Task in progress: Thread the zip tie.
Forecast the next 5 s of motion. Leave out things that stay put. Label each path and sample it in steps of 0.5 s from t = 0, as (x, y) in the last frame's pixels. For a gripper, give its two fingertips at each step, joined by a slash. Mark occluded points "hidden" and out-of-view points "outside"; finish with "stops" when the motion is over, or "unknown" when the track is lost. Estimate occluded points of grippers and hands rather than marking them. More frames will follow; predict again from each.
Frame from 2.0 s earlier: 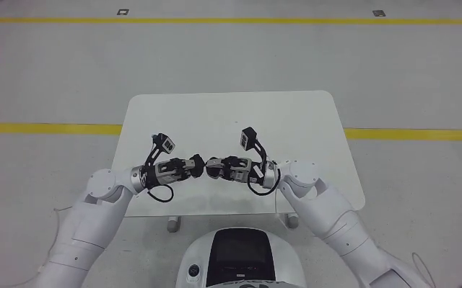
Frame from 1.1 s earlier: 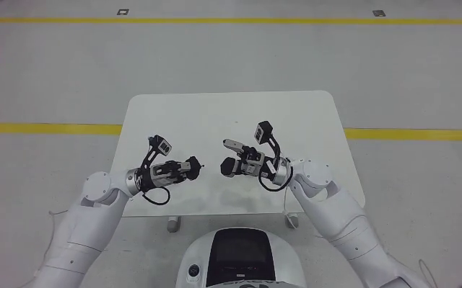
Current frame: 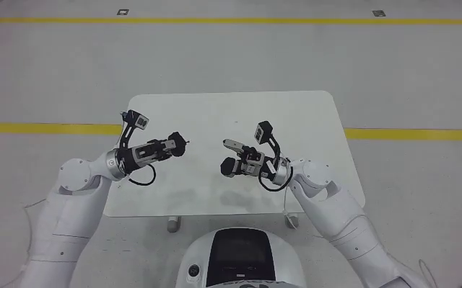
short black zip tie head piece: (186, 143) (186, 136) (188, 135) (186, 132) (185, 130) stops
robot's left gripper: (185, 141)/(185, 141) (184, 135)/(184, 135) (186, 134)/(186, 134) (186, 131)/(186, 131) (182, 128)/(182, 128) stops
robot's right gripper: (226, 140)/(222, 167) (226, 139)/(222, 166) (222, 165)/(243, 165) (224, 172)/(251, 162) (227, 171)/(256, 157) (228, 182)/(248, 153) (229, 183)/(247, 153) (235, 183)/(253, 152) (240, 184)/(251, 162) (244, 174)/(245, 173) (243, 179)/(245, 174)

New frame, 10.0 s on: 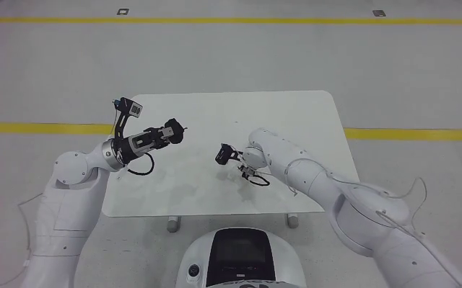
black zip tie: (245, 173) (243, 166) (240, 161) (246, 129) (250, 126) (248, 113) (240, 115) (232, 119) (224, 122) stops
short black zip tie head piece: (184, 129) (184, 129) (184, 129) (184, 129) (184, 129) (184, 129) (192, 131) (199, 135) (206, 139) (211, 142) (209, 141)
robot's left gripper: (182, 128)/(182, 128) (182, 128)/(182, 128) (182, 128)/(182, 128) (182, 128)/(182, 128) (182, 128)/(182, 128) (182, 128)/(182, 128) (190, 131)/(190, 130) (200, 135)/(199, 135) (209, 141)/(209, 141) stops
robot's right gripper: (245, 174)/(246, 173) (242, 165)/(242, 164) (237, 159)/(237, 159) (245, 128)/(245, 128) (249, 124)/(249, 124) (246, 111)/(247, 111) (239, 113)/(239, 113) (222, 123)/(223, 123) (216, 124)/(217, 124) (218, 123)/(218, 123) (221, 123)/(221, 123)

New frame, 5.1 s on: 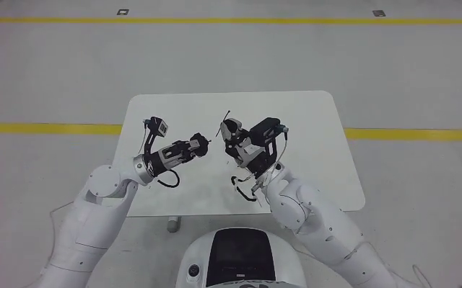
black zip tie: (222, 124) (222, 124) (219, 125) (216, 126) (214, 127) stops
robot's right gripper: (221, 123)/(221, 123) (221, 123)/(221, 123) (218, 125)/(218, 125) (214, 127)/(214, 127) (211, 125)/(211, 125) (209, 126)/(210, 126) (210, 125)/(210, 125) (211, 124)/(212, 124) (210, 126)/(211, 125) stops

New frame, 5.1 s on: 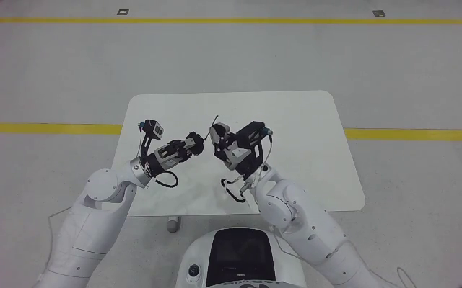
black zip tie: (211, 128) (209, 131) (209, 131) (208, 133) (206, 135) (197, 125) (192, 119) (181, 112) (175, 111) (188, 114) (189, 116)
short black zip tie head piece: (204, 139) (204, 139) (204, 139) (204, 139) (204, 139) (197, 132) (194, 128) (186, 123) (180, 120) (192, 124) (194, 126)
robot's left gripper: (202, 138)/(202, 138) (202, 138)/(202, 138) (202, 138)/(202, 138) (202, 138)/(202, 138) (202, 138)/(202, 138) (195, 132)/(195, 132) (192, 130)/(192, 129) (184, 124)/(184, 124) (180, 122)/(180, 121) (191, 126)/(191, 125) (194, 127)/(193, 127)
robot's right gripper: (210, 127)/(210, 127) (208, 130)/(208, 130) (207, 133)/(207, 132) (208, 130)/(209, 130) (202, 148)/(238, 125) (204, 152)/(243, 121) (203, 163)/(238, 121) (202, 161)/(237, 119) (199, 158)/(235, 116) (196, 158)/(233, 116) (198, 150)/(236, 108)

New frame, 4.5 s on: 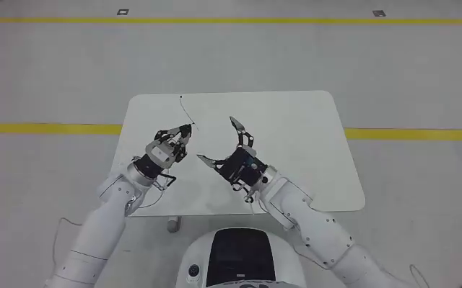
black zip tie: (188, 114) (189, 116) (191, 118) (191, 118) (191, 118) (191, 118) (191, 118) (190, 118) (189, 119) (190, 123) (194, 125)
robot's right gripper: (196, 158)/(233, 116) (198, 150)/(236, 108) (197, 144)/(223, 114) (200, 140)/(217, 120) (199, 138)/(210, 124) (198, 136)/(206, 125) (198, 135)/(205, 127) (198, 134)/(202, 129) (201, 130)/(201, 129) (205, 128)/(206, 128) (209, 127)/(209, 127)

